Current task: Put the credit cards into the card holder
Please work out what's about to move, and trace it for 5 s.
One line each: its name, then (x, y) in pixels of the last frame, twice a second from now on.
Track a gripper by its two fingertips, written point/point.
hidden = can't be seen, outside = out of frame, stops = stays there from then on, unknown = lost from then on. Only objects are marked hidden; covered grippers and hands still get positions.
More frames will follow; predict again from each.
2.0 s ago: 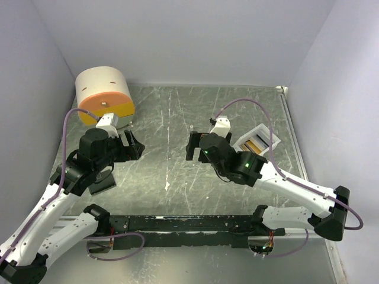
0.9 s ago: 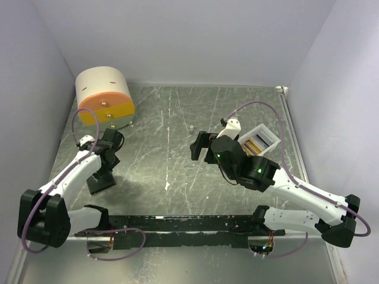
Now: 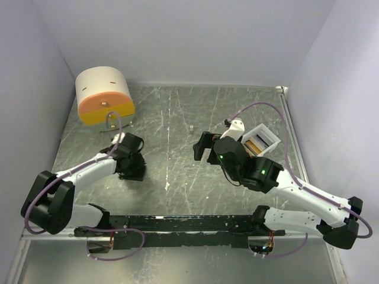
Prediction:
black card holder with blue sleeves: (133, 171) (162, 174) (163, 174) (163, 173) (164, 169) (173, 173) (169, 181) (167, 182) (167, 182) (168, 181) (168, 179)
robot's left gripper: (130, 171)/(142, 164) (158, 166)/(165, 164) (147, 180)/(151, 178) (152, 180)/(154, 179) (157, 179)/(160, 178) (154, 168)/(161, 163) (148, 174)/(156, 170) (151, 181)/(155, 179) (154, 186)/(156, 185) (155, 178)/(157, 177) (162, 170)/(168, 169)
robot's right gripper: (194, 145)/(217, 147) (186, 163)/(205, 161) (174, 166)/(182, 164) (168, 172)/(176, 170) (169, 168)/(170, 168) (179, 176)/(180, 175) (166, 196)/(171, 190) (169, 176)/(177, 170) (170, 180)/(178, 175) (175, 179)/(178, 178) (175, 178)/(176, 178)

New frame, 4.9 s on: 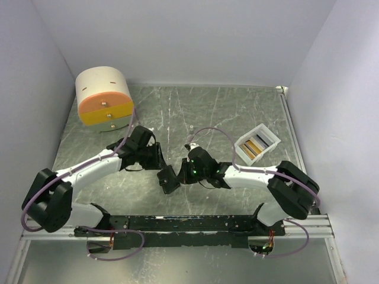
black card holder with blue sleeves: (168, 179) (170, 178) (172, 178) (173, 177) (172, 175) (171, 175) (172, 173) (171, 172) (171, 176) (172, 177) (174, 179)
robot's left gripper: (161, 168)/(167, 167) (162, 177)/(170, 176) (166, 179)/(170, 178) (162, 177)/(162, 177) (162, 171)/(162, 171) (161, 174)/(161, 174) (161, 175)/(161, 175) (151, 176)/(151, 176) (148, 178)/(148, 178) (150, 175)/(158, 172) (153, 176)/(163, 173)
robot's right gripper: (176, 180)/(177, 180) (175, 177)/(176, 176) (176, 178)/(177, 178) (179, 179)/(180, 179) (178, 175)/(191, 172) (172, 175)/(183, 172) (167, 177)/(180, 174) (179, 174)/(180, 174) (184, 177)/(186, 177) (184, 176)/(185, 176) (187, 180)/(188, 180)

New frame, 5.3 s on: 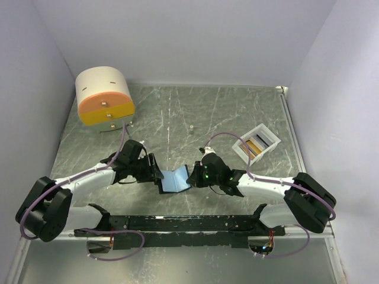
robot's left gripper: (154, 179)/(163, 176) (160, 179)/(160, 179) (163, 176)/(163, 176) (163, 176)/(163, 176) (162, 177)/(162, 177) (160, 177)/(165, 176) (161, 177)/(166, 176) (164, 177)/(164, 177) (163, 177)/(163, 177) (161, 178)/(161, 178) (160, 177)/(160, 177)
robot's right gripper: (187, 181)/(188, 181) (189, 180)/(193, 180) (186, 169)/(194, 169) (175, 176)/(182, 175) (168, 184)/(175, 183) (169, 187)/(174, 186) (168, 186)/(172, 185) (171, 186)/(176, 185) (174, 181)/(179, 180) (179, 175)/(185, 174) (211, 140)/(218, 138)

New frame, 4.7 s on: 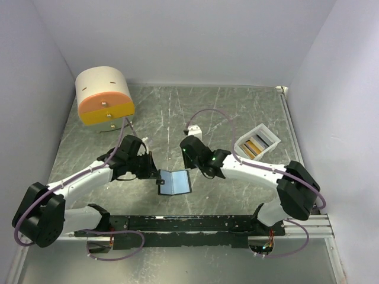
robot's right gripper: (185, 160)/(192, 158) (229, 138)/(237, 136) (256, 140)/(262, 137) (253, 140)/(259, 137) (252, 142)/(259, 139) (252, 144)/(258, 140) (253, 143)/(260, 139) (255, 142)/(259, 139) (256, 140)/(259, 138) stops

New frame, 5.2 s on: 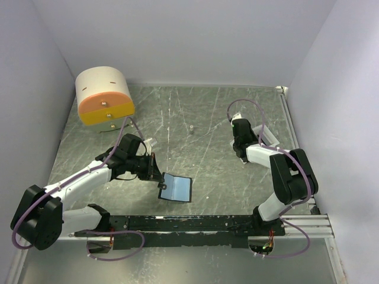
robot's right gripper: (256, 138)/(257, 138) (253, 140)/(257, 138) (251, 142)/(256, 139) (249, 141)/(255, 138) (251, 141)/(257, 138) (255, 139)/(260, 137) (249, 136)/(255, 133) (245, 142)/(249, 139) (251, 142)/(252, 141) stops

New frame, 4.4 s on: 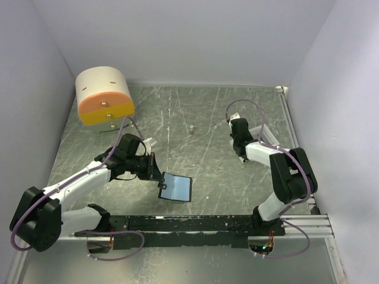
robot's right gripper: (249, 141)/(250, 141) (249, 139)/(250, 138) (247, 142)/(248, 141) (247, 141)/(248, 141) (247, 142)/(247, 142) (248, 137)/(249, 137) (247, 141)/(248, 141) (245, 142)/(246, 142) (249, 139)/(250, 139) (256, 133)/(257, 132) (259, 127)/(260, 127)

